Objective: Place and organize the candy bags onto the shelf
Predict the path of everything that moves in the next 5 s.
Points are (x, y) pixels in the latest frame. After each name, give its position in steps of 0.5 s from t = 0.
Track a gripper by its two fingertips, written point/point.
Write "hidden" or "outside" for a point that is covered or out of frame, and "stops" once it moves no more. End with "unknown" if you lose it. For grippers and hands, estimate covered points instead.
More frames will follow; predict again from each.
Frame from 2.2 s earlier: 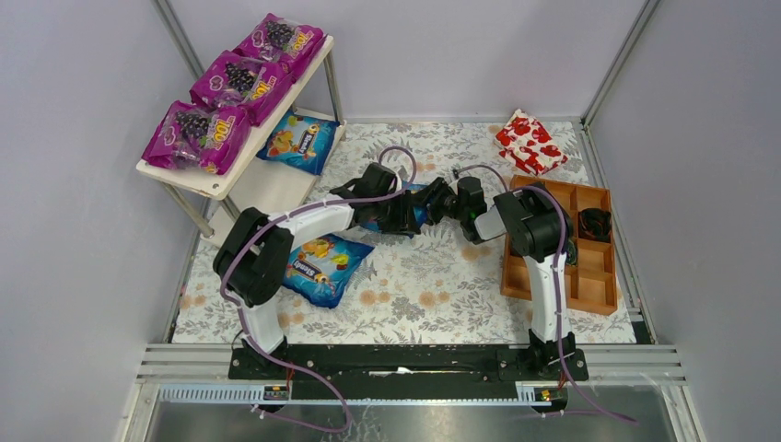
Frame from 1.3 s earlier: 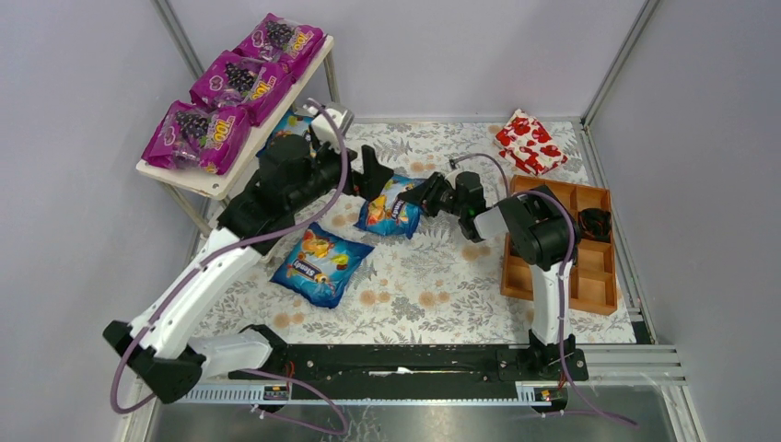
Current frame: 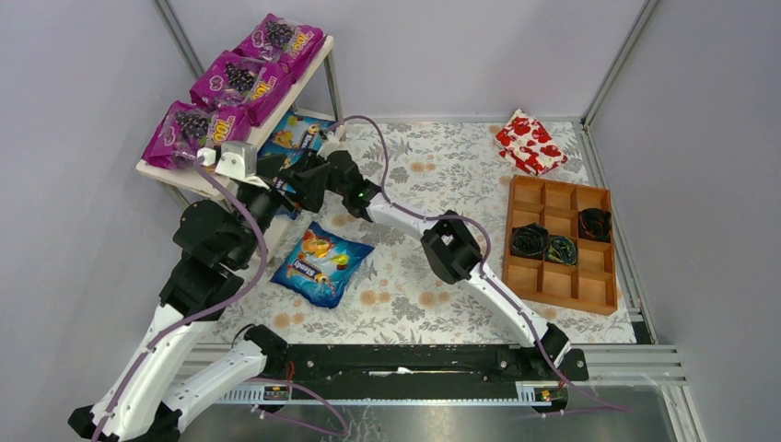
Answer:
robot's left gripper: (288, 153)/(328, 162) (289, 150)/(328, 158) (298, 150)/(336, 158) (300, 151)/(338, 158) (301, 151)/(339, 159) (301, 151)/(339, 159) (300, 150)/(337, 158) (299, 150)/(336, 159) (299, 150)/(336, 159) (309, 153)/(346, 160) (332, 165)/(368, 177)
robot's right gripper: (278, 174)/(283, 174) (282, 171)/(296, 171) (296, 165)/(315, 167) (299, 182)/(322, 187) (290, 189)/(306, 192) (294, 198)/(308, 201) (292, 195)/(294, 195) (292, 189)/(292, 189) (294, 194)/(314, 193) (343, 200)/(372, 200) (346, 210)/(371, 215)

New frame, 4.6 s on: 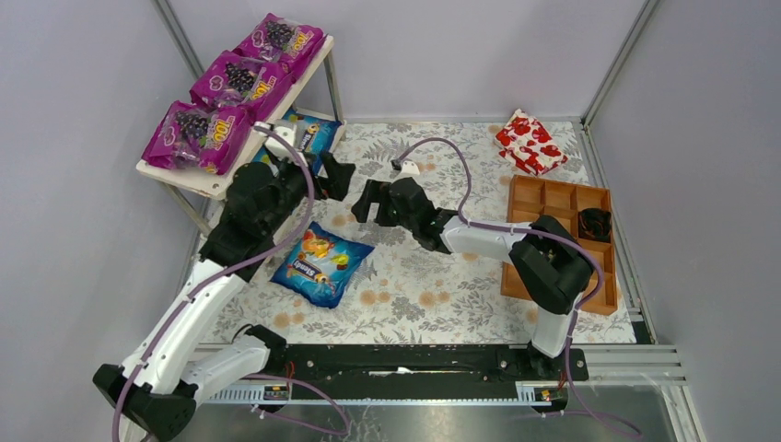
blue candy bag: (322, 264) (322, 264) (322, 264) (326, 263) (351, 256) (360, 242) (360, 242) (362, 242) (371, 235) (374, 232) (375, 231)
robot's left gripper: (318, 156)/(354, 164) (327, 165)/(365, 176) (319, 168)/(356, 181) (321, 169)/(358, 183) (323, 170)/(359, 184) (322, 169)/(358, 183) (327, 172)/(362, 184) (359, 227)/(386, 231) (378, 277)/(407, 287) (374, 279)/(386, 285) (373, 276)/(379, 279)
robot's right gripper: (353, 208)/(381, 210) (344, 221)/(368, 228) (342, 256)/(364, 263) (360, 255)/(360, 255) (378, 226)/(379, 226) (387, 226)/(414, 226) (389, 243)/(407, 249) (392, 249)/(392, 249) (407, 244)/(407, 244) stops

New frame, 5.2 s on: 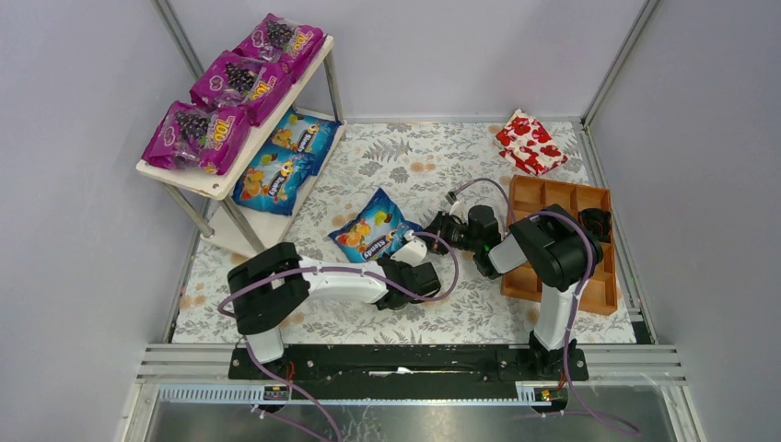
blue candy bag: (376, 231) (375, 231) (375, 231) (376, 230) (377, 230) (386, 230) (391, 230) (388, 233) (350, 204) (301, 172) (268, 181)
robot's left gripper: (375, 276)/(375, 276) (393, 267)/(393, 267) (384, 270)/(396, 275) (366, 275)/(379, 281) (380, 272)/(380, 272) (406, 268)/(406, 268) (404, 266)/(424, 276) (391, 199)/(423, 216) (323, 191)/(357, 207) (312, 192)/(346, 207) (305, 189)/(339, 203)
robot's right gripper: (407, 241)/(407, 241) (397, 241)/(406, 246) (395, 248)/(402, 252) (397, 250)/(399, 251) (393, 246)/(402, 251) (397, 244)/(404, 250) (402, 243)/(405, 246) (395, 240)/(399, 242) (353, 212)/(358, 213) (292, 182)/(296, 180) (255, 201)/(260, 198)

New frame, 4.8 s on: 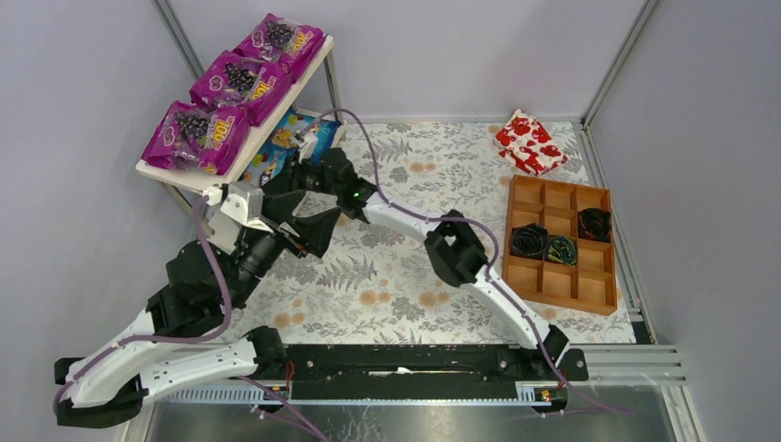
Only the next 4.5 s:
blue candy bag: (281, 167) (249, 201) (248, 203) stops
robot's left gripper: (308, 191)/(342, 206) (304, 182)/(338, 195) (311, 180)/(344, 191) (311, 179)/(344, 190) (313, 180)/(345, 190) (315, 180)/(347, 190) (318, 181)/(350, 191) (313, 182)/(346, 192) (306, 178)/(344, 190) (242, 115)/(285, 134)
robot's right gripper: (261, 189)/(265, 186) (248, 207)/(253, 204) (244, 215)/(249, 213) (250, 221)/(259, 217) (257, 225)/(269, 222) (262, 225)/(265, 224) (273, 232)/(283, 231) (339, 243)/(364, 234) (465, 220)/(498, 210) (576, 199)/(607, 189)

